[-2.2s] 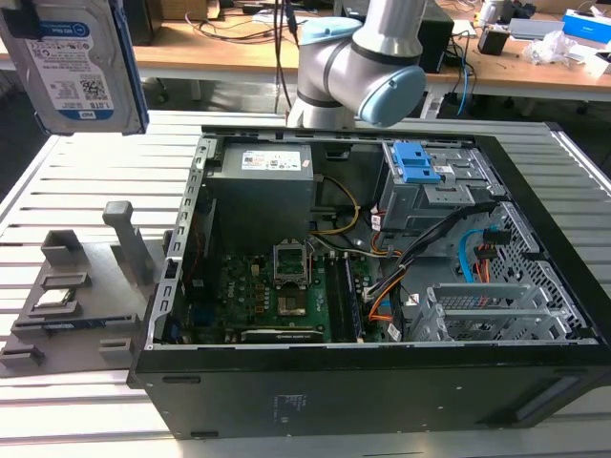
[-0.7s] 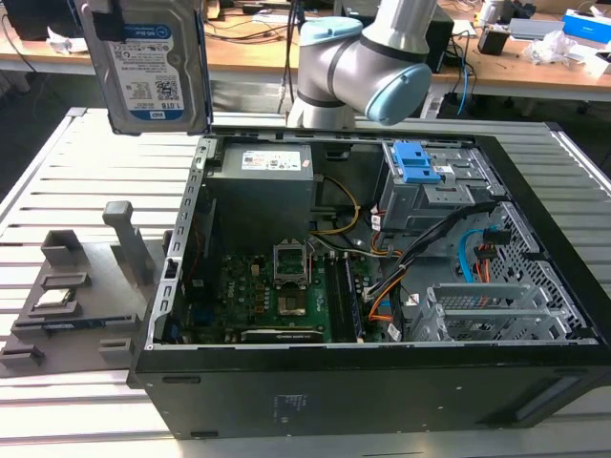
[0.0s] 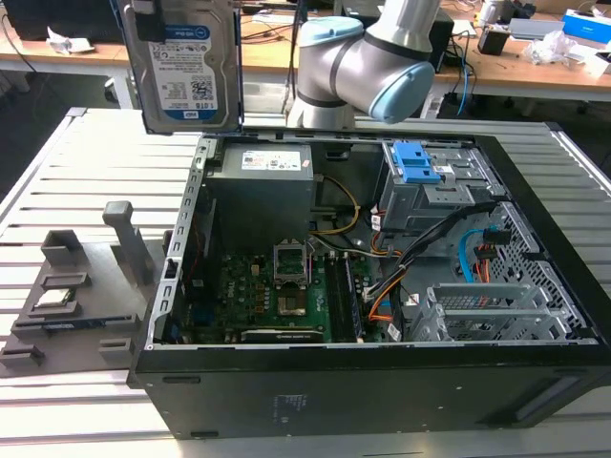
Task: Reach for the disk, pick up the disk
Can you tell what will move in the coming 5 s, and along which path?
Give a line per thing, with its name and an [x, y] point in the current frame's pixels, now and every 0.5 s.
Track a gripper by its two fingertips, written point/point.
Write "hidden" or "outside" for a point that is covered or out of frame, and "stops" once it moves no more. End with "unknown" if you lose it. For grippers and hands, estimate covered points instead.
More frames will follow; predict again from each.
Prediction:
hard disk in blue caddy: [180, 60] [206, 60] [229, 59] [247, 59] [273, 59] [298, 58] [320, 58] [332, 56] [345, 58] [354, 65] [358, 74]
gripper: [158, 11]/[154, 21] [178, 11]/[174, 21] [204, 12]/[202, 22] [226, 12]/[226, 22] [251, 12]/[252, 22] [271, 12]/[273, 22] [301, 13]/[304, 22] [316, 11]/[320, 21] [325, 13]/[329, 23] [335, 22]/[339, 33] [342, 30]/[345, 41]

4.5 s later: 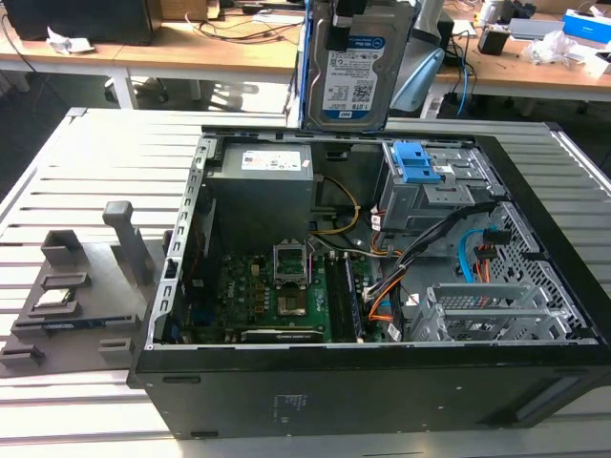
hard disk in blue caddy: [354, 65] [358, 74] [361, 82] [361, 84] [363, 88] [367, 98] [370, 106] [372, 113] [375, 120] [377, 127] [380, 135]
gripper: [335, 22]/[339, 33] [342, 30]/[345, 41] [343, 43]/[346, 54] [343, 43]/[346, 54] [344, 48]/[348, 59] [346, 55]/[350, 67] [349, 64]/[353, 77] [351, 71]/[355, 85] [353, 78]/[358, 92] [355, 84]/[360, 99] [356, 90]/[362, 106]

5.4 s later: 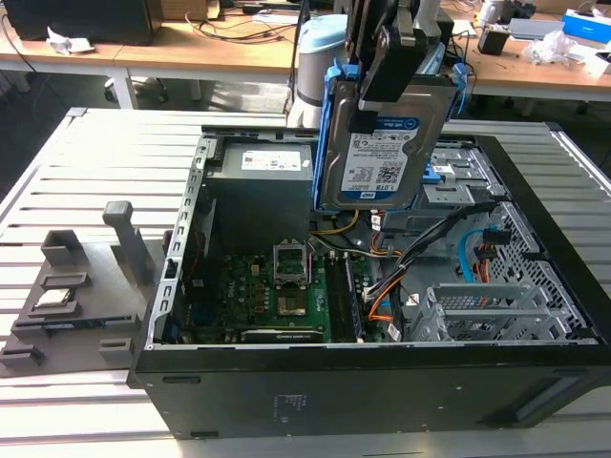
hard disk in blue caddy: [383, 140] [385, 147] [387, 154] [390, 162] [392, 168] [398, 182] [403, 196] [409, 210] [413, 219] [420, 225] [436, 225]
gripper: [358, 96]/[364, 113] [360, 101]/[365, 119] [362, 108]/[368, 126] [364, 116]/[370, 135] [367, 123]/[373, 144] [370, 136]/[377, 158] [374, 148]/[381, 172] [378, 163]/[386, 189] [382, 175]/[390, 203] [382, 175]/[391, 203] [402, 176]/[412, 204]

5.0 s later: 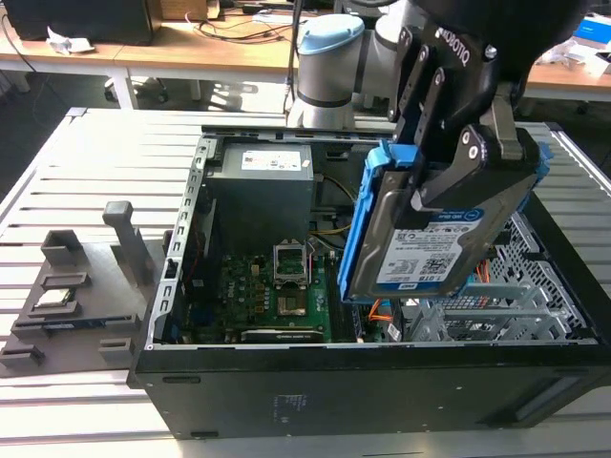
hard disk in blue caddy: [436, 225] [473, 226] [509, 226] [542, 227] [578, 227] [597, 227] [604, 227] [587, 232] [571, 236] [554, 240] [551, 241]
gripper: [402, 176]/[412, 204] [439, 177]/[452, 205] [478, 179]/[493, 206] [511, 179]/[529, 206] [556, 180]/[576, 207] [586, 180]/[608, 207] [580, 180]/[601, 207] [545, 182]/[564, 208] [537, 187]/[553, 213] [531, 196]/[545, 223] [527, 198]/[542, 224]

